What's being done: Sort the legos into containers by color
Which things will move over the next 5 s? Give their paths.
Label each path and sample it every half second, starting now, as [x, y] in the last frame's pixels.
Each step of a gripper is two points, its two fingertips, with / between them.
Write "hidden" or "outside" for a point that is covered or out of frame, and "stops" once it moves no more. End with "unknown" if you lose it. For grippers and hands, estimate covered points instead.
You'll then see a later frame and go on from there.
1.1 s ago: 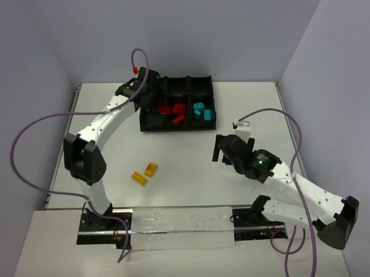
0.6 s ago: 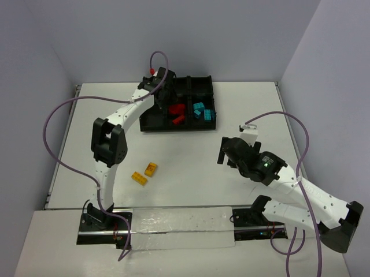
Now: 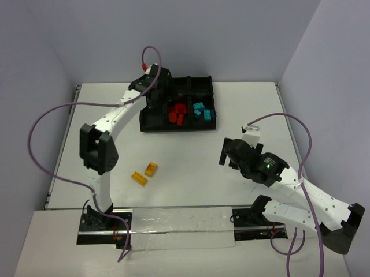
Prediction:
short yellow lego brick: [151, 169] [151, 169] [151, 169] [158, 159] [156, 118] [157, 115] [150, 112] [150, 112] [150, 112] hidden [149, 112]
long yellow lego brick: [139, 178] [139, 178] [139, 178] [139, 178] [139, 178] [139, 178] [139, 178] [139, 178] [142, 166] [148, 131] [156, 117]
robot's left gripper: [158, 104]/[175, 98] [144, 156]/[163, 154] [146, 168]/[162, 168] [156, 156]/[163, 156] [152, 112]/[158, 110] [141, 108]/[158, 103] [128, 148]/[145, 136] [130, 183]/[144, 169] [137, 180]/[141, 176] [143, 126]/[149, 122] [145, 110]/[159, 102]
robot's right gripper: [223, 155]/[245, 159] [221, 157]/[242, 160] [221, 157]/[243, 160] [222, 157]/[243, 160] [223, 157]/[245, 160] [224, 158]/[245, 161] [220, 158]/[241, 161] [217, 159]/[238, 161] [218, 159]/[239, 161] [219, 159]/[240, 162] [222, 160]/[243, 163]

